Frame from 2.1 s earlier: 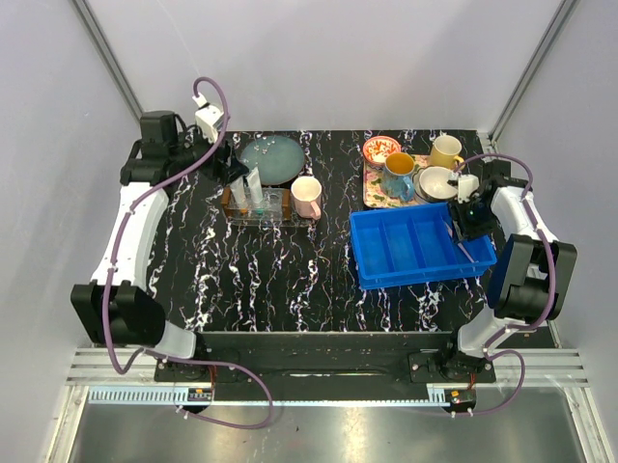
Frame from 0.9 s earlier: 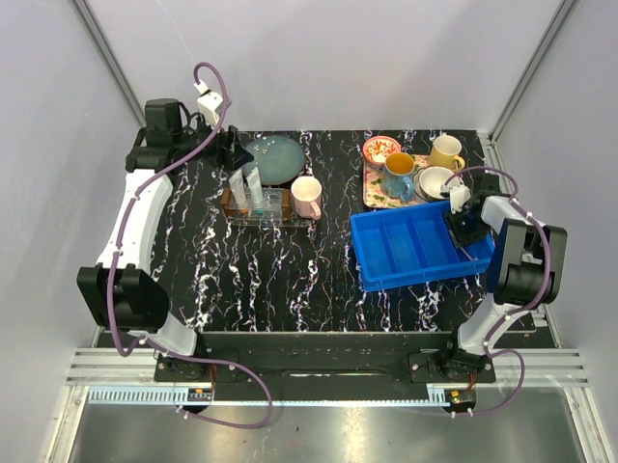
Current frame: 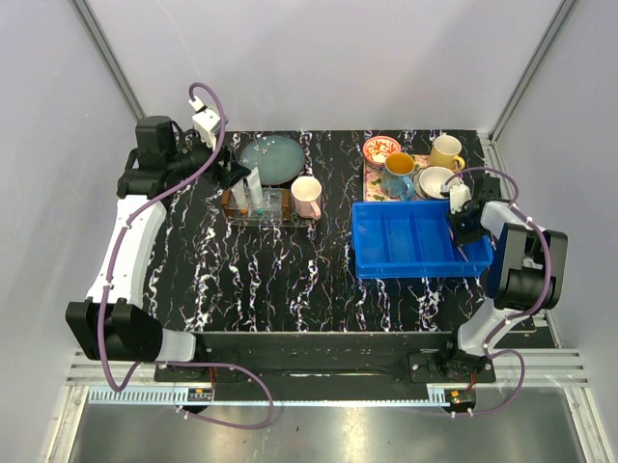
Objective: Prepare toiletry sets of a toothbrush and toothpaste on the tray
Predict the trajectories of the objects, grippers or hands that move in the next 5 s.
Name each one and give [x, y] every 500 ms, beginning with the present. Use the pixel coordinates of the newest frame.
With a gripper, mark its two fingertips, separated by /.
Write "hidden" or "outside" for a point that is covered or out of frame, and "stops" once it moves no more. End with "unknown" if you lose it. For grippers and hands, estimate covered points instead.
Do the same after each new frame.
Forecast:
pink toothbrush: [458, 244] [462, 241] [471, 231] [458, 207] [407, 193] [370, 192] [357, 212] [357, 220] [358, 221] [342, 201] [326, 181]
robot's left gripper: [233, 155]/[250, 170] [233, 154]/[250, 169] [235, 154]/[252, 169] [251, 149]/[266, 163] [299, 159]/[309, 176] [310, 160]/[322, 194] [321, 169]/[324, 206] [330, 177]/[326, 208] [331, 205]/[330, 209] [330, 217]/[330, 219] [310, 198]/[311, 200]
robot's right gripper: [458, 244]/[458, 244] [462, 242]/[462, 242] [471, 230]/[471, 230] [465, 199]/[465, 199] [407, 189]/[407, 189] [365, 192]/[365, 192] [349, 208]/[349, 208] [349, 217]/[349, 217] [350, 218]/[350, 218] [348, 217]/[355, 207] [365, 163]/[379, 148]

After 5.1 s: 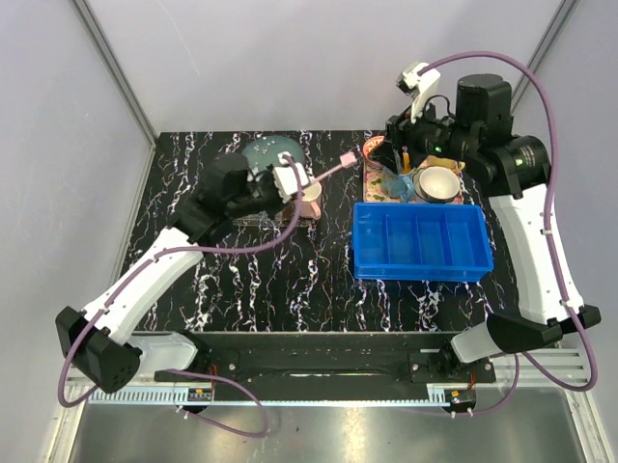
pink toothbrush: [323, 176] [302, 151] [291, 136] [291, 138] [291, 139] [290, 140] [285, 144] [278, 148] [273, 156] [267, 169] [268, 172]
robot's left gripper: [303, 191]/[304, 193] [292, 172]/[293, 174] [296, 173]/[297, 174] [297, 173]/[298, 174] [298, 175]/[298, 176] [285, 164]/[293, 184] [238, 157]/[256, 178] [215, 157]/[236, 173] [211, 156]/[232, 171] stops
robot's right gripper: [369, 154]/[385, 139] [342, 147]/[353, 132] [304, 141]/[311, 127] [285, 143]/[288, 133] [285, 137]/[285, 137] [285, 136]/[285, 136] [280, 132]/[280, 132] [273, 143]/[273, 143] [270, 149]/[270, 149] [263, 164]/[263, 164] [264, 167]/[264, 167]

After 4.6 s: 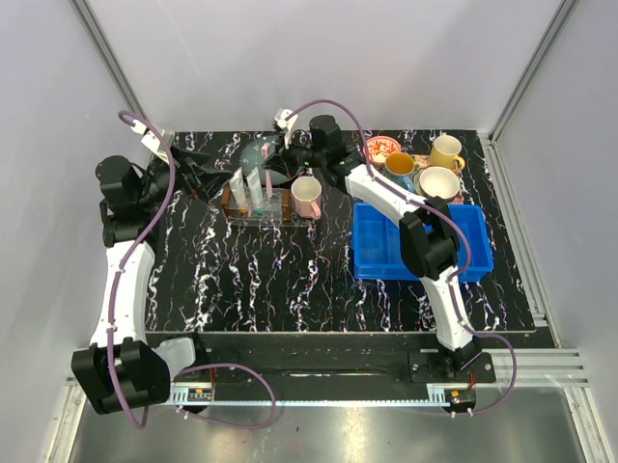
pink toothbrush: [267, 171] [268, 172] [268, 174] [270, 175] [270, 180] stops
robot's right gripper: [263, 165]/[263, 165] [264, 167]/[264, 167] [265, 168]/[265, 168] [265, 170]/[265, 170] [267, 175]/[267, 175] stops

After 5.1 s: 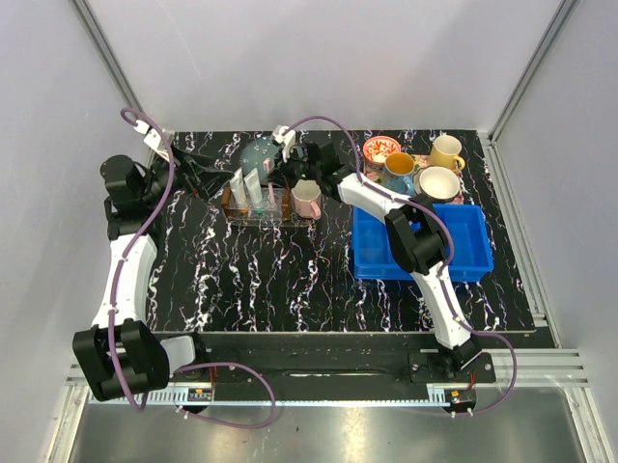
robot's left gripper: [214, 159]/[233, 172] [214, 159]/[232, 172] [215, 160]/[233, 173] [215, 160]/[233, 173] [215, 160]/[233, 173] [215, 160]/[233, 173] [216, 161]/[233, 174] [216, 161]/[233, 174] [212, 163]/[232, 175] [185, 161]/[212, 163] [161, 157]/[194, 156]
robot's right gripper: [266, 179]/[266, 179] [266, 179]/[266, 179] [267, 179]/[268, 177] [269, 185]/[271, 182] [270, 186]/[273, 181] [269, 188]/[275, 179] [271, 185]/[277, 176] [279, 192]/[285, 183] [312, 173]/[330, 155] [406, 147]/[443, 140] [431, 142]/[472, 142]

